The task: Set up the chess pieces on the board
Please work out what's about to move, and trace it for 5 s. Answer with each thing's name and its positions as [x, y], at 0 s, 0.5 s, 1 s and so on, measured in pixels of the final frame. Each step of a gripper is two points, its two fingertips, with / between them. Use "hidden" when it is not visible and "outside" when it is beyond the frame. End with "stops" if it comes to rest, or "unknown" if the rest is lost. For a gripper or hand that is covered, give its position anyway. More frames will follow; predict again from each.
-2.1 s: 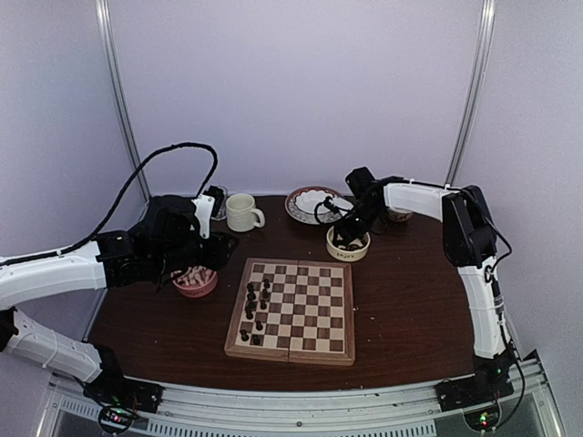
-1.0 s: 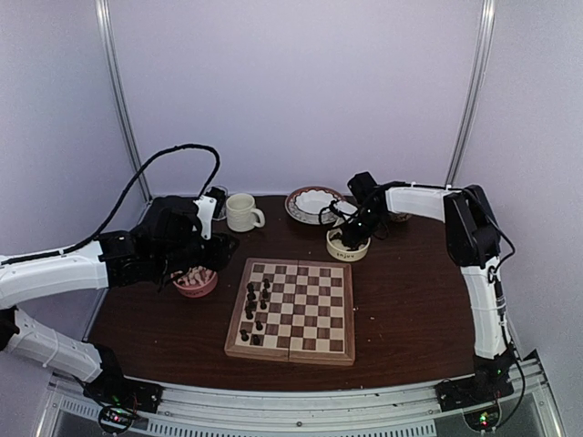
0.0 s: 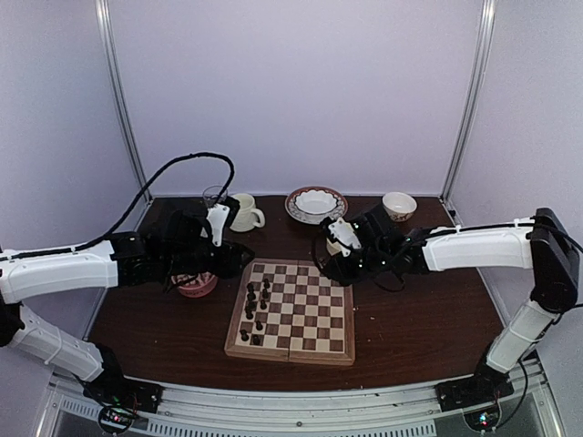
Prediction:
dark chess bishop: [323, 268] [305, 261] [302, 269] [298, 276] [299, 278] [293, 269] [291, 258] [296, 262] [301, 265] [303, 259] [304, 250]
robot's left gripper: [236, 248]/[253, 254] [270, 260]/[283, 265] [284, 271]/[294, 275] [290, 276]/[295, 278] [292, 275]/[294, 276] [284, 262]/[285, 263] [285, 252]/[286, 252] [292, 261]/[292, 261] [298, 264]/[298, 263] [297, 264]/[297, 262] [263, 239]/[270, 237]
robot's right gripper: [327, 268]/[330, 267] [308, 270]/[310, 267] [295, 282]/[298, 278] [292, 285]/[295, 282] [287, 292]/[298, 275] [291, 275]/[303, 258] [296, 273]/[304, 259] [297, 275]/[305, 261] [295, 275]/[304, 261] [299, 269]/[301, 266] [311, 256]/[313, 254]

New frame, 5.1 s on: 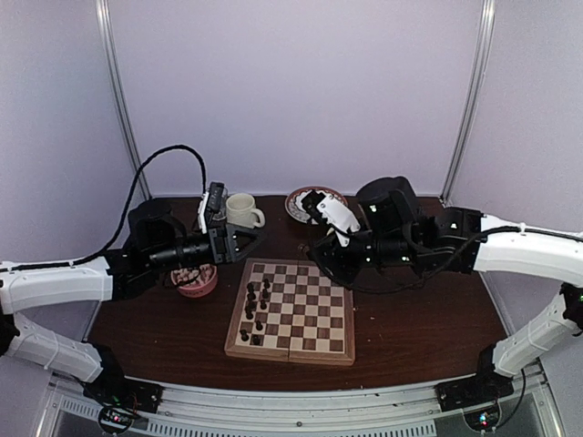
dark chess bishop: [304, 249] hidden hidden hidden [330, 324] [330, 324] hidden hidden hidden hidden hidden
robot's left gripper: [255, 237]/[265, 235] [213, 232]/[232, 231] [211, 233]/[230, 233] [214, 235]/[233, 236] [233, 240]/[251, 244] [312, 283]/[328, 301] [328, 311]/[338, 325] [327, 319]/[336, 332] [328, 318]/[336, 329] [329, 322]/[331, 324] [309, 295]/[310, 297]
robot's right gripper: [310, 255]/[312, 253] [322, 303]/[324, 301] [336, 326]/[337, 324] [328, 333]/[334, 314] [327, 283]/[339, 267] [360, 259]/[381, 251] [381, 240]/[403, 237] [388, 234]/[410, 233] stops

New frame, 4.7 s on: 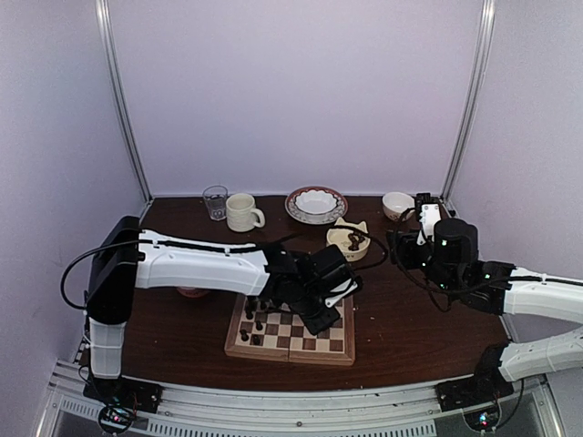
robot's left gripper: [325, 317]/[326, 319] [268, 293]/[270, 295] [233, 301]/[235, 303] [238, 308]/[240, 310] [242, 316]/[243, 318] [243, 322]/[245, 324] [245, 322]/[247, 323] [246, 321]/[248, 323] [246, 320]/[248, 321] [244, 318]/[250, 323] [242, 316]/[249, 321]

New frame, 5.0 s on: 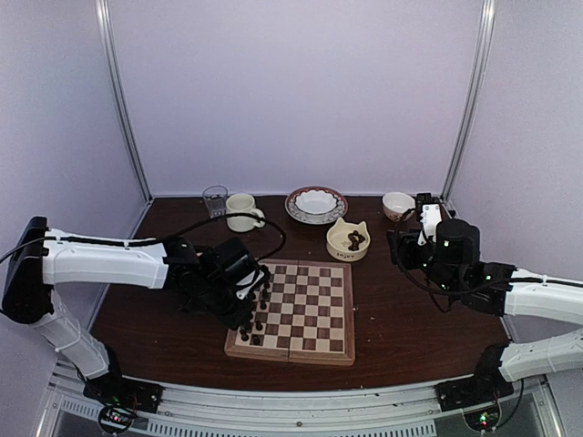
dark chess rook: [353, 239] [353, 239] [353, 239] hidden hidden hidden [330, 225] [317, 254] [300, 270] [295, 274] [292, 276]
robot's left gripper: [242, 315]/[248, 320] [245, 264]/[254, 268] [221, 245]/[232, 248] [204, 236]/[217, 238] [206, 240]/[219, 243] [206, 239]/[219, 242] [221, 244]/[233, 247] [261, 259]/[269, 265] [278, 267]/[284, 271] [287, 274]/[293, 276] [294, 274]/[298, 275]
robot's right gripper: [388, 233]/[410, 231] [375, 233]/[394, 231] [349, 224]/[362, 222] [350, 242]/[361, 240] [347, 240]/[355, 238] [351, 238]/[356, 237] [329, 222]/[333, 220] [316, 263]/[320, 259] [300, 277]/[303, 272] [293, 288]/[296, 282] [296, 284]/[299, 278]

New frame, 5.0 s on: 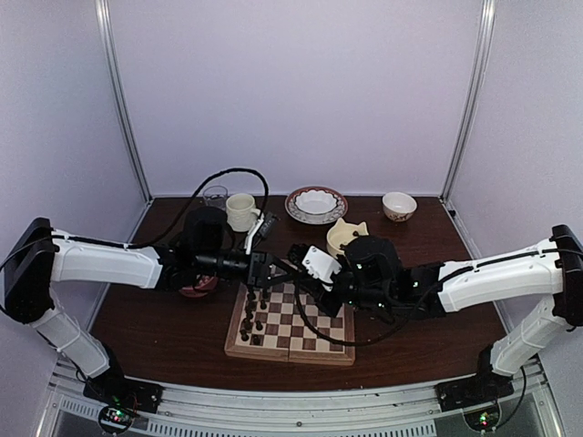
dark chess rook: [292, 276] [292, 276] [293, 276] [283, 265] [268, 232] hidden [256, 256] [256, 263] [257, 270] stops
robot's left gripper: [293, 274]/[298, 275] [296, 278]/[298, 278] [297, 279]/[298, 279] [286, 273]/[288, 274] [265, 227]/[267, 227] [252, 227]/[254, 228] [256, 247]/[258, 249] [256, 263]/[258, 264] [258, 266]/[260, 267] stops
robot's right gripper: [296, 284]/[299, 278] [296, 284]/[300, 278] [295, 287]/[302, 275] [293, 284]/[309, 261] [323, 250]/[348, 233] [330, 245]/[357, 233] [331, 247]/[358, 235] [335, 245]/[362, 233] stops

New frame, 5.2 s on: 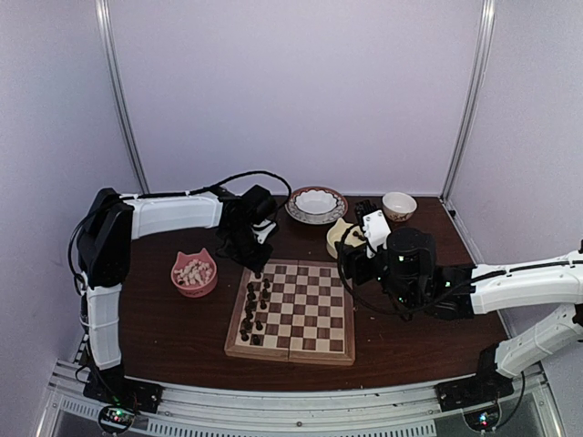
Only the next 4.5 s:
dark chess pawn: [359, 237] hidden hidden hidden [359, 237] hidden hidden [342, 228] [328, 253] [313, 274]
robot's left gripper: [256, 267]/[261, 270] [249, 264]/[259, 268] [234, 251]/[245, 254] [205, 238]/[217, 241] [208, 240]/[220, 243] [210, 242]/[222, 245] [214, 243]/[226, 246] [216, 243]/[227, 246] [234, 248]/[244, 251] [261, 261]/[271, 265]
robot's right gripper: [337, 244]/[364, 233] [339, 243]/[364, 235] [347, 234]/[359, 232] [355, 230]/[364, 229] [356, 235]/[363, 233] [354, 236]/[362, 234] [351, 236]/[356, 235] [348, 227]/[352, 226] [322, 240]/[326, 238] [309, 277]/[312, 273]

